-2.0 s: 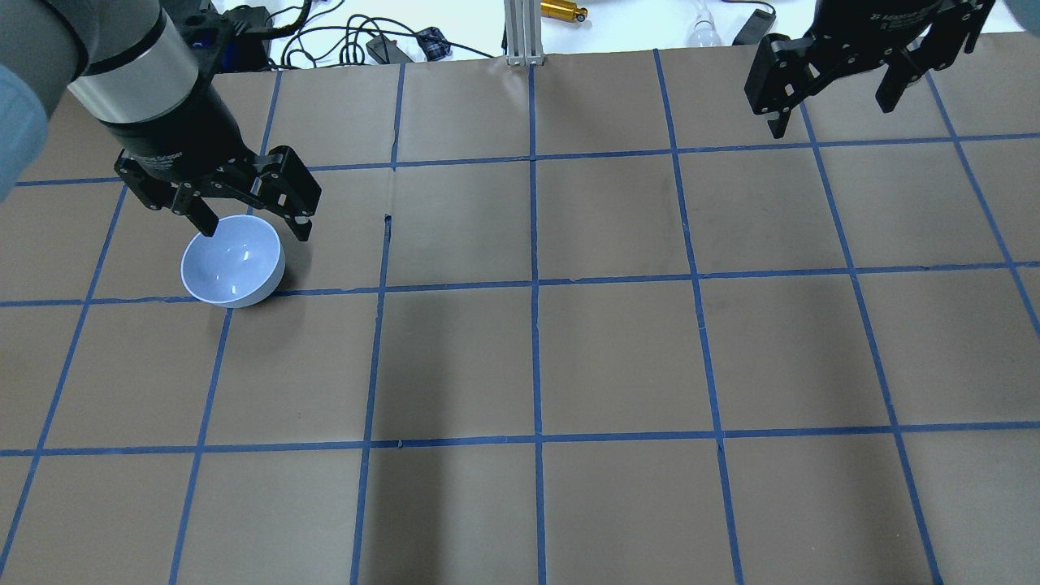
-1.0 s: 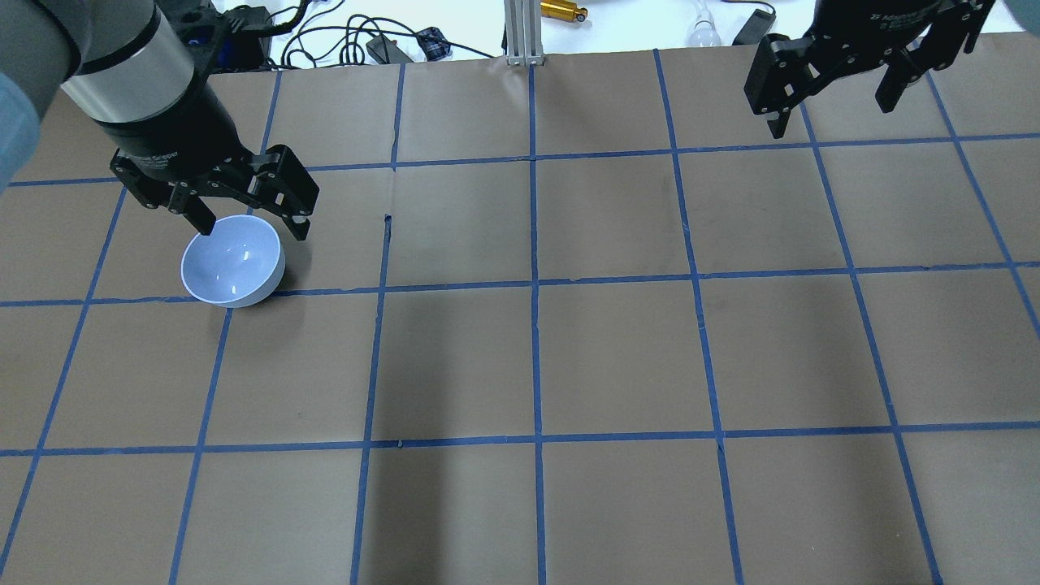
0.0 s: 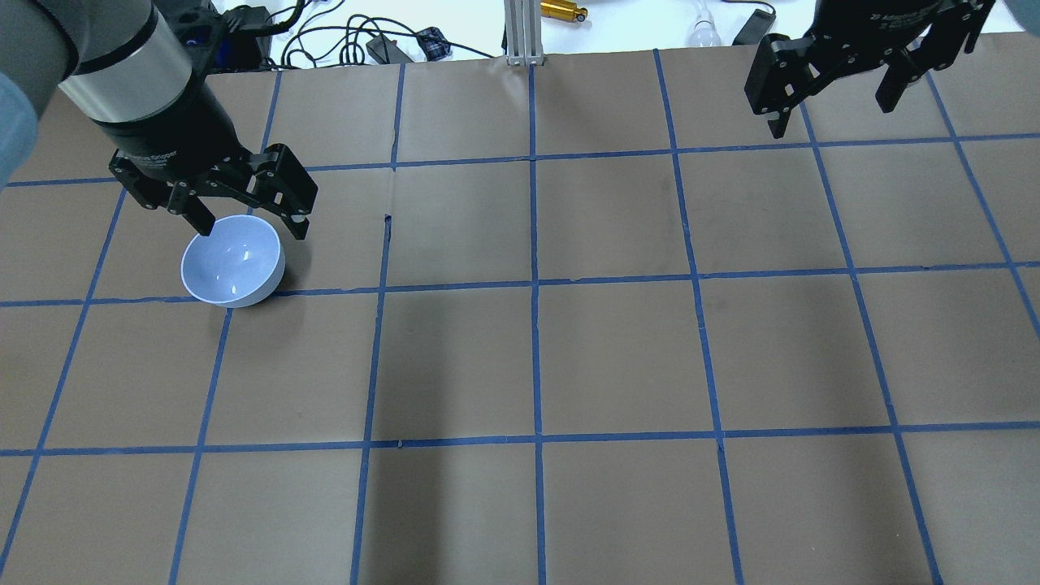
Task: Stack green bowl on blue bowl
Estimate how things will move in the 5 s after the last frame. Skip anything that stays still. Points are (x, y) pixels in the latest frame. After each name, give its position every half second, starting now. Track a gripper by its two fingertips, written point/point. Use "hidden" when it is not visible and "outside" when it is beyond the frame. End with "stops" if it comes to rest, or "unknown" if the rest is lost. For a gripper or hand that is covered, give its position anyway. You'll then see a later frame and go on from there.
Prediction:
left gripper: (206, 231)/(301, 236) (201, 231)/(295, 234) (147, 232)/(233, 238) (60, 235)/(132, 245) (0, 237)/(62, 250) outside outside outside outside outside outside

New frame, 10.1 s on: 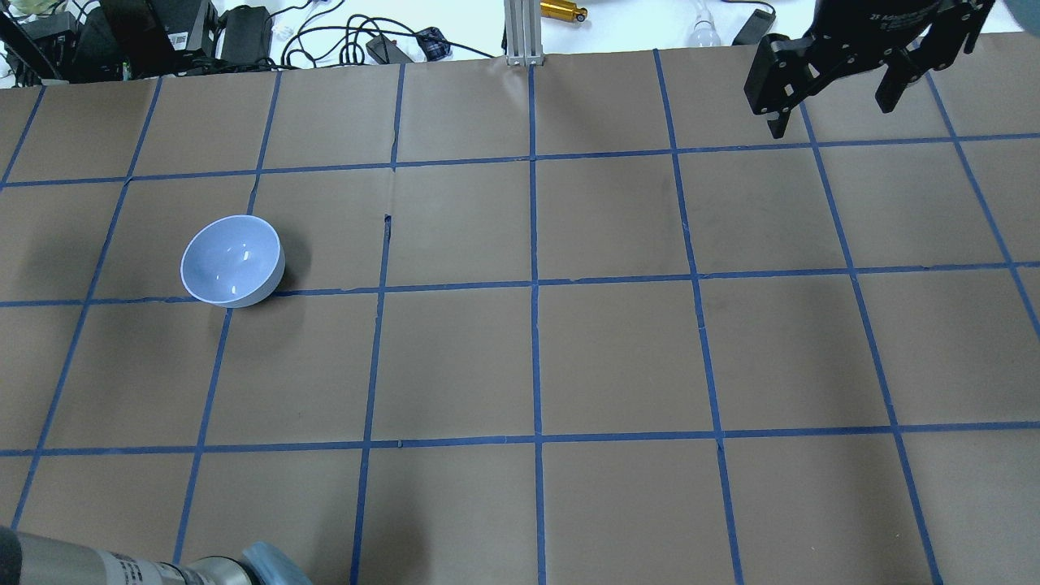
green bowl: hidden (99, 179) (147, 189) (186, 212) (206, 235) (220, 249) (228, 257) stops
left gripper: outside (81, 219)/(112, 226) (137, 226)/(162, 233) (181, 250)/(200, 255) (200, 274)/(216, 278) (212, 283)/(227, 292) (215, 281)/(232, 298) (203, 246)/(240, 276) (208, 205)/(269, 236) (202, 205)/(286, 211) (208, 212)/(297, 217)

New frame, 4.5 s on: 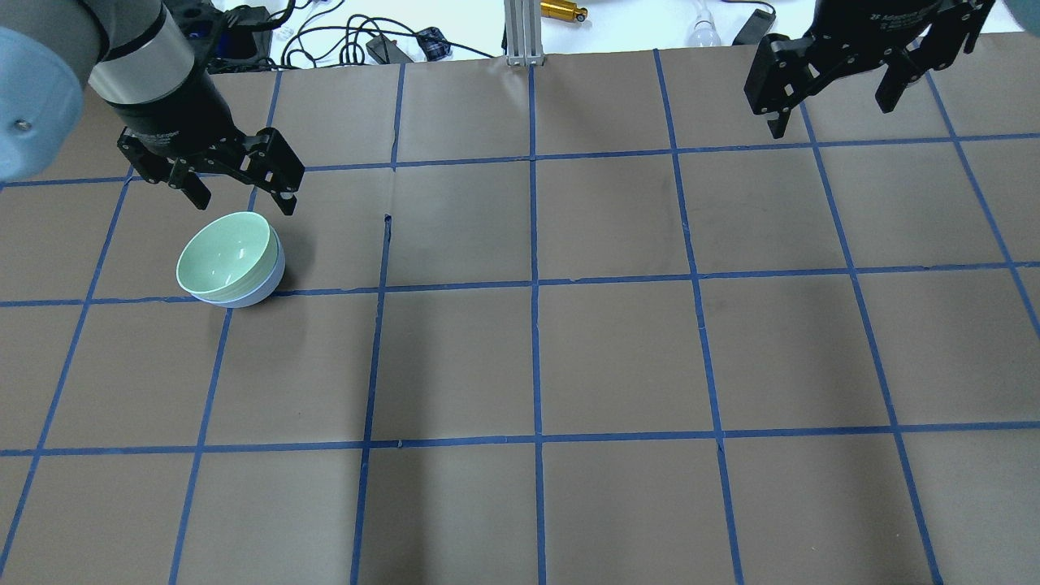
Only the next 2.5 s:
left gripper: (202, 205)/(288, 210) (209, 213)/(297, 217) (215, 221)/(307, 225) (220, 226)/(314, 229) stops

